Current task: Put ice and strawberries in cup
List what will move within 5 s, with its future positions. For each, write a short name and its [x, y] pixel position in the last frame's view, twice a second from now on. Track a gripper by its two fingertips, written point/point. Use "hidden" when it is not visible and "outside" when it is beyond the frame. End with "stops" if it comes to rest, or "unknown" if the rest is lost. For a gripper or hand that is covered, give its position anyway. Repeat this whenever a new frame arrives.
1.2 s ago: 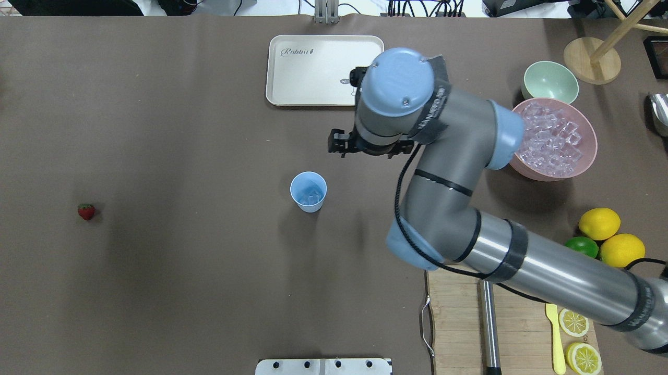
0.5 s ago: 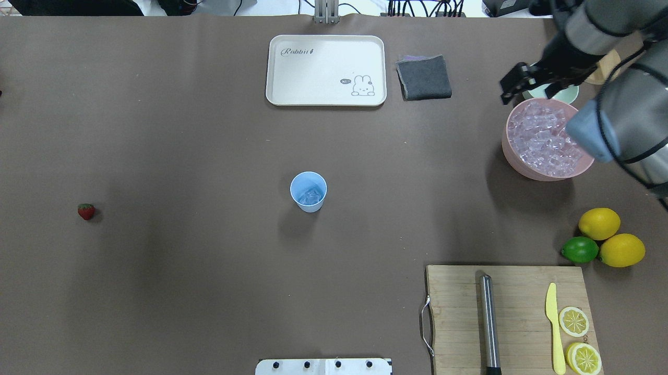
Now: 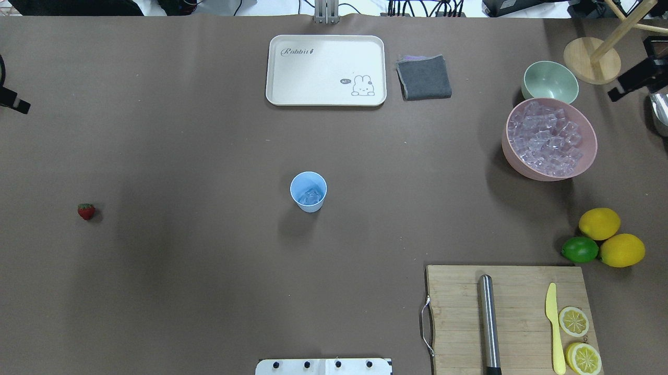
red strawberry: [87, 211] [87, 211] [87, 212] [86, 213] [85, 214] [87, 213] [134, 186] [197, 161] [234, 169] [270, 177] [303, 184]
left gripper: [24, 110]/[28, 105] [60, 160]/[65, 155] [94, 206]/[98, 200] [90, 210]/[94, 203] [87, 215]/[91, 206] [87, 218]/[91, 206] [133, 191]/[137, 180] [194, 164]/[202, 155] [229, 170]/[239, 164] [265, 177]/[276, 172] [296, 183]/[309, 180]

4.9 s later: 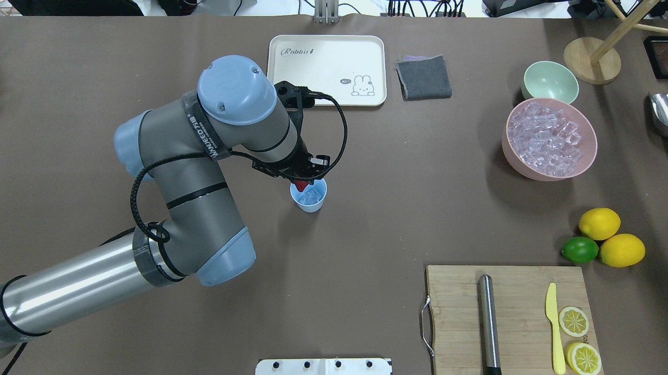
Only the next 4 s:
red strawberry: [302, 183] [308, 190] stops
left gripper: [295, 182]/[308, 179] [302, 188]/[314, 186] [293, 183]/[305, 180] [258, 158]/[268, 153] [239, 145]/[247, 139] outside outside outside outside

